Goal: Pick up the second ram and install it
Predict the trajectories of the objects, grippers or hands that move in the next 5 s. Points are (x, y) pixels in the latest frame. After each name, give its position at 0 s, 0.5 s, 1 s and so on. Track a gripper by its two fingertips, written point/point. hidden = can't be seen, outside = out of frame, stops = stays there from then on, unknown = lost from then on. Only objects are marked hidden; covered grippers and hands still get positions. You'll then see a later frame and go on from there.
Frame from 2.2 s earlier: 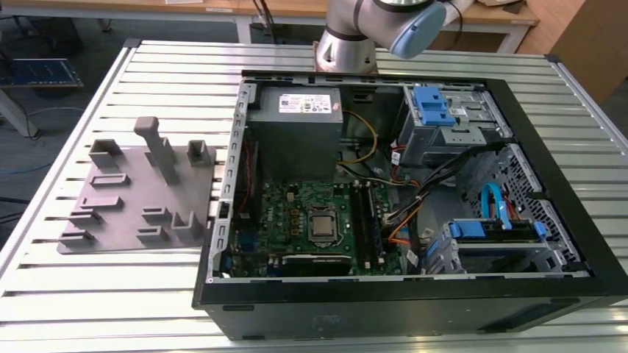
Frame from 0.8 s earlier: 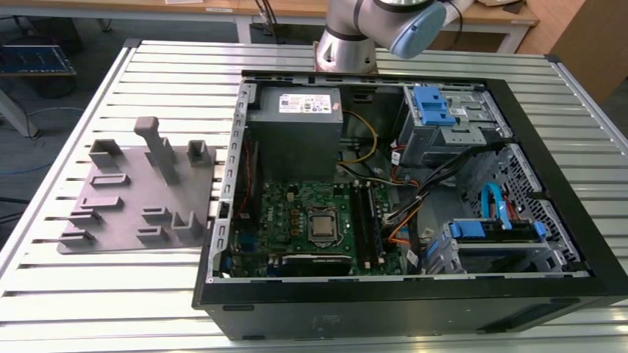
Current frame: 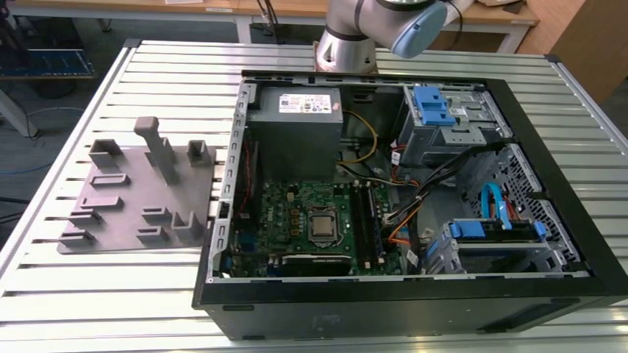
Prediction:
blue RAM stick: (15, 64) (39, 65) (63, 67) (88, 69) (112, 71) (131, 72) (154, 73) (176, 74) (192, 78) (208, 83) (224, 88)
gripper: (16, 63)/(14, 66) (43, 66)/(42, 69) (69, 69)/(68, 71) (94, 70)/(93, 72) (119, 71)/(118, 74) (142, 73)/(141, 75) (165, 74)/(165, 76) (186, 75)/(185, 78) (203, 77)/(202, 79) (217, 79)/(217, 81) (235, 85)/(234, 87)

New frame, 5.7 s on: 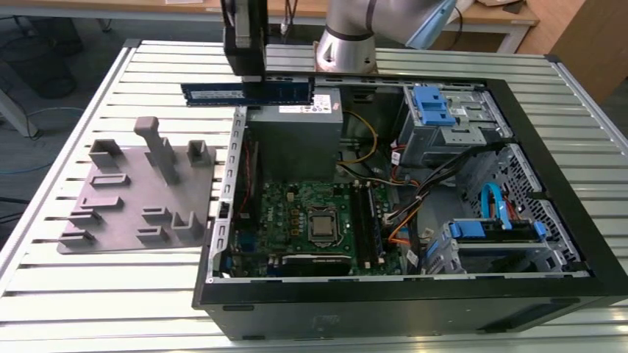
blue RAM stick: (247, 94) (262, 101) (277, 108) (289, 114) (303, 121) (315, 126) (324, 132) (334, 137) (343, 142) (347, 146) (350, 149)
gripper: (255, 95)/(255, 97) (269, 102)/(269, 104) (283, 108)/(283, 111) (295, 115)/(295, 117) (307, 121)/(307, 123) (318, 127)/(319, 129) (329, 133)/(329, 135) (338, 138)/(339, 140) (348, 143)/(348, 145) (358, 148)/(358, 150) (365, 153)/(366, 155)

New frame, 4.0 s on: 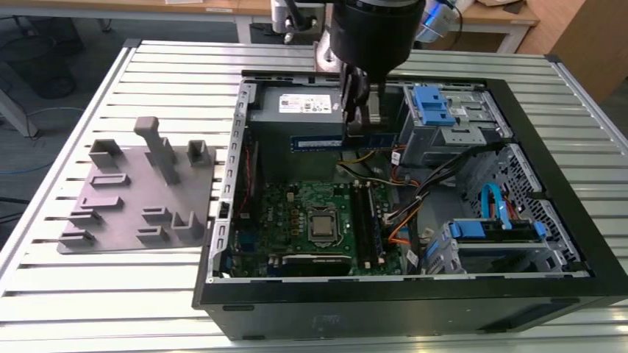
blue RAM stick: (343, 142) (347, 146) (350, 149) (353, 153) (356, 156) (357, 157) (357, 158) (356, 159) (354, 162) (354, 175) (354, 183)
gripper: (348, 143)/(348, 145) (358, 148)/(358, 150) (365, 153)/(366, 155) (363, 157)/(364, 159) (362, 158)/(363, 160) (362, 158)/(362, 160) (362, 158)/(362, 160) (362, 159)/(362, 161) (360, 164)/(360, 166) (358, 173)/(359, 175) (360, 183)/(360, 186)

